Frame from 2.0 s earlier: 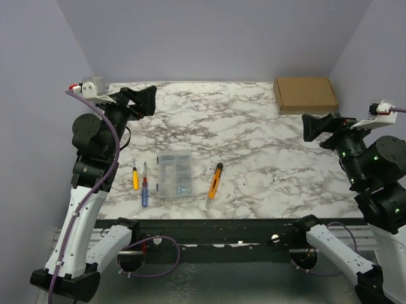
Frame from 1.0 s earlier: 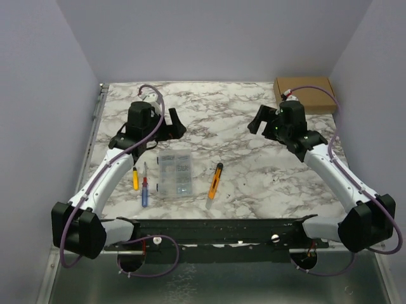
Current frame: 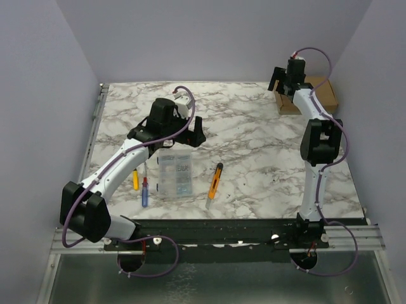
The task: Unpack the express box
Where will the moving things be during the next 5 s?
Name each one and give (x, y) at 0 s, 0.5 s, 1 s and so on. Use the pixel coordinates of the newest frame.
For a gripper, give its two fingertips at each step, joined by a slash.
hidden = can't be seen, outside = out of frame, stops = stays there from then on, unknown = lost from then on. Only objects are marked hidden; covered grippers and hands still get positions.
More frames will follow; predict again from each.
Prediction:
brown cardboard box: (306, 96) (289, 105) (273, 114) (257, 124) (256, 125) (256, 129) (257, 135) (257, 137) (259, 130) stops
robot's left gripper: (188, 133)/(206, 139) (190, 132)/(207, 138) (188, 132)/(205, 137) (190, 135)/(206, 139) (216, 113)/(231, 110) (231, 115)/(244, 113) (231, 142)/(244, 139) (231, 145)/(240, 142) (234, 143)/(242, 139) (240, 154)/(250, 150) (231, 146)/(243, 142)
robot's right gripper: (271, 87)/(288, 91) (269, 95)/(282, 98) (260, 102)/(270, 104) (233, 140)/(247, 140) (273, 123)/(288, 136) (265, 134)/(276, 146) (266, 140)/(276, 150) (268, 141)/(276, 151) (265, 126)/(274, 133) (252, 122)/(261, 127) (254, 116)/(266, 121)

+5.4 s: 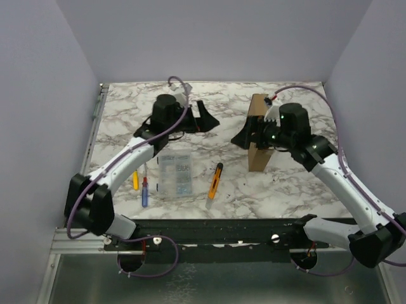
orange utility knife: (214, 185) (214, 185) (214, 185) (214, 183) (215, 171) (221, 156) (224, 146) (229, 145) (234, 145) (235, 147) (249, 145)
robot's left gripper: (203, 123)/(219, 123) (169, 120)/(189, 120) (165, 128)/(186, 130) (169, 128)/(189, 131) (188, 144)/(203, 144) (210, 150)/(220, 154) (221, 158)/(226, 159) (227, 156)/(228, 156) (233, 156)/(234, 157) (234, 161)/(235, 161) (234, 161)/(234, 164)
robot's right gripper: (232, 140)/(248, 139) (213, 171)/(230, 176) (213, 175)/(229, 180) (215, 176)/(220, 177) (217, 153)/(219, 154) (223, 138)/(227, 139) (226, 136)/(230, 137) (218, 140)/(240, 139) (221, 144)/(236, 140) (225, 146)/(230, 141) (230, 141)/(231, 141)

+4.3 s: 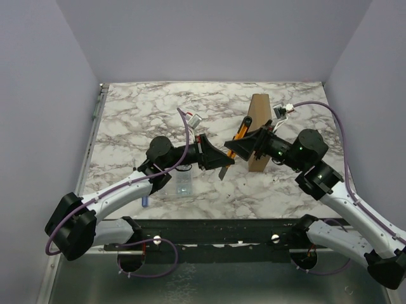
brown cardboard box: (260, 132) (260, 132) (260, 132) (260, 132) (260, 132) (250, 137) (246, 140) (243, 141) stops
orange utility knife: (235, 146) (235, 148) (279, 137) (297, 133) (280, 148) (261, 154) (252, 160) (252, 160) (258, 145) (250, 133) (238, 130)
robot's left gripper: (234, 160)/(235, 161) (234, 162)/(233, 163) (230, 147)/(239, 151) (232, 141)/(245, 141) (241, 146)/(251, 145) (230, 148)/(240, 149) (219, 144)/(232, 148) (207, 133)/(224, 139) (221, 110)/(240, 117) (219, 126)/(231, 131) (224, 131)/(232, 134)
robot's right gripper: (225, 143)/(233, 138) (228, 144)/(228, 144) (284, 115)/(288, 116) (306, 128)/(309, 129) (278, 142)/(281, 143) (257, 149)/(260, 150) (246, 157)/(249, 158) (249, 154)/(251, 155) (258, 142)/(261, 142) (240, 129)/(242, 127) (230, 127)/(232, 125)

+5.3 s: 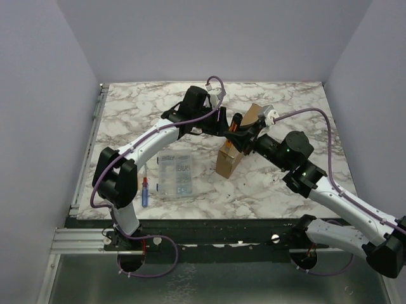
orange utility knife: (232, 132) (229, 133) (227, 135) (227, 138) (232, 144) (236, 147) (240, 148) (245, 148) (245, 145) (244, 142) (243, 142)
robot's left gripper: (225, 132)/(232, 134) (224, 132)/(234, 135) (226, 132)/(232, 134) (227, 132)/(231, 134) (230, 132)/(233, 133) (230, 132)/(232, 133) (229, 131)/(232, 132) (231, 132)/(233, 133) (188, 131)/(206, 136) (209, 168)/(225, 184) (218, 154)/(237, 166)
robot's right gripper: (225, 131)/(227, 128) (220, 135)/(222, 132) (219, 134)/(222, 132) (219, 136)/(221, 134) (225, 144)/(228, 141) (228, 147)/(230, 144) (231, 146)/(233, 143) (236, 148)/(238, 145) (236, 145)/(239, 142) (236, 142)/(238, 139) (236, 141)/(238, 139)

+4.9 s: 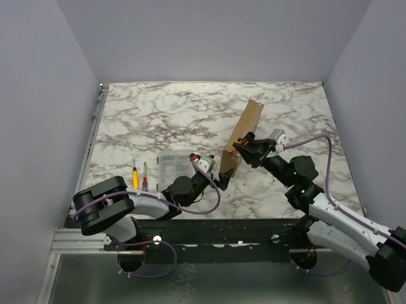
orange utility knife: (243, 142) (243, 142) (245, 143) (243, 143) (246, 146) (246, 146) (248, 147) (246, 146) (249, 149) stops
robot's left gripper: (215, 157)/(234, 170) (222, 151)/(242, 162) (224, 152)/(238, 160) (223, 152)/(237, 159) (223, 152)/(237, 160) (222, 153)/(236, 161) (222, 154)/(236, 162) stops
robot's right gripper: (236, 141)/(238, 139) (236, 141)/(238, 139) (238, 144)/(240, 141) (234, 141)/(236, 139) (239, 146)/(242, 144) (238, 145)/(241, 143) (240, 147)/(242, 145) (239, 147)/(242, 145) (237, 147)/(239, 144) (240, 149)/(242, 147) (240, 151)/(243, 149)

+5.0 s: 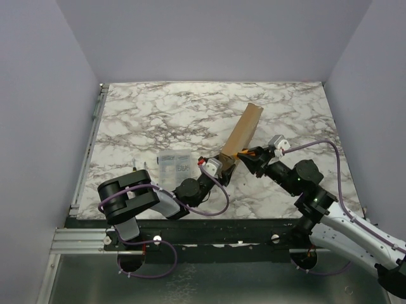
orange utility knife: (249, 152) (247, 151) (250, 153) (253, 155) (255, 157) (255, 156) (255, 156) (256, 155) (257, 154) (268, 144) (279, 128)
robot's left gripper: (221, 156)/(234, 164) (220, 156)/(233, 163) (221, 156)/(234, 164) (221, 157)/(234, 165) (220, 157)/(233, 166) (219, 156)/(232, 164) (220, 157)/(233, 165) (219, 157)/(232, 165) (219, 157)/(231, 164) (219, 163)/(225, 166) (225, 149)/(242, 162)
robot's right gripper: (240, 151)/(243, 149) (239, 150)/(242, 148) (241, 152)/(244, 149) (243, 153)/(246, 151) (245, 155)/(247, 152) (243, 153)/(246, 150) (246, 155)/(249, 152) (246, 153)/(249, 151) (247, 153)/(250, 150) (250, 144)/(252, 142) (285, 127)/(289, 127)

